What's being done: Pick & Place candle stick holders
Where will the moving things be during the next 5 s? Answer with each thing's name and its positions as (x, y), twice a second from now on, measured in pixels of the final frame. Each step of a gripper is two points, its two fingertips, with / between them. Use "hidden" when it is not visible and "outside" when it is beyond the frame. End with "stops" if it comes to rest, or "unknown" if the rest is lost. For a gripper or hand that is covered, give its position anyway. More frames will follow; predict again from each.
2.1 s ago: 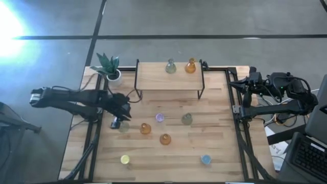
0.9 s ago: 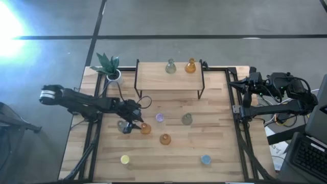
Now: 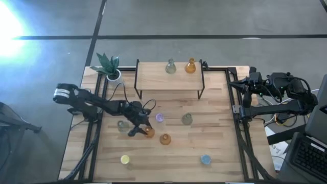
amber glass candlestick holder: (149, 132) (148, 129) (149, 119) (150, 94) (152, 69) (152, 67) stops
robot's left gripper: (155, 129)/(151, 136) (155, 131)/(152, 135) (155, 119)/(154, 124) (152, 76)/(154, 80) (151, 61)/(154, 64) (151, 59)/(154, 61) (151, 58)/(155, 60) stops

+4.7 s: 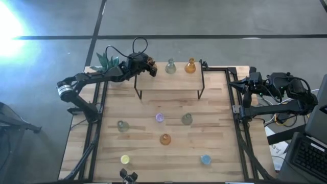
robot's left gripper: (152, 56)/(155, 59) (150, 55)/(156, 59) (148, 52)/(154, 56) (141, 43)/(147, 48) (135, 65)/(134, 74) (131, 89)/(128, 97) (135, 100)/(131, 108) (137, 102)/(134, 110) (140, 105)/(137, 113) (144, 104)/(141, 112) (145, 99)/(143, 108)

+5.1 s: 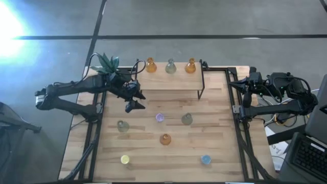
robot's left gripper: (145, 98)/(144, 107) (146, 95)/(147, 106) (151, 98)/(152, 108) (153, 97)/(152, 108) (152, 92)/(152, 105) (149, 94)/(148, 106) (156, 102)/(151, 114) (162, 112)/(156, 122) (166, 112)/(160, 122) stops

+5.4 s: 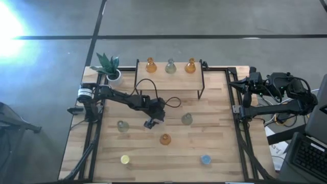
purple candle: (159, 119) (160, 111) (162, 104) (163, 84) (162, 73) (160, 71) (159, 72) (150, 73) stops
robot's left gripper: (167, 115)/(163, 123) (168, 114)/(164, 121) (167, 105)/(164, 113) (165, 77)/(167, 85) (160, 68)/(165, 75) (158, 68)/(163, 74) (158, 69)/(163, 75) (149, 71)/(154, 76) (141, 71)/(146, 75) (140, 70)/(146, 74) (150, 68)/(155, 74)

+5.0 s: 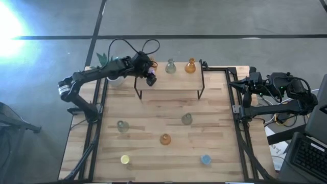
purple candle: (151, 72) (156, 73) (159, 74) (159, 75) (159, 76) hidden (159, 76) stops
robot's left gripper: (150, 68)/(155, 74) (157, 68)/(160, 75) (159, 69)/(162, 76) (159, 69)/(163, 76) (159, 68)/(164, 76) (155, 62)/(160, 71) (148, 76)/(148, 88) (133, 108)/(128, 119) (128, 135)/(121, 144) (127, 148)/(119, 157) (128, 154)/(119, 162)

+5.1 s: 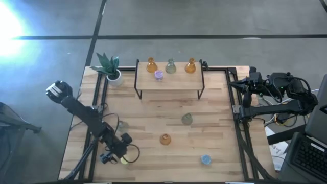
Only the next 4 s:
yellow candle: (125, 160) (125, 160) (125, 160) hidden hidden (175, 84) (172, 82) (171, 78) (170, 77)
robot's left gripper: (127, 157)/(118, 165) (132, 164)/(122, 171) (133, 165)/(125, 170) (138, 148)/(131, 154) (158, 109)/(154, 116) (178, 78)/(178, 87) (173, 78)/(175, 85) (172, 74)/(175, 81) (171, 72)/(175, 78)

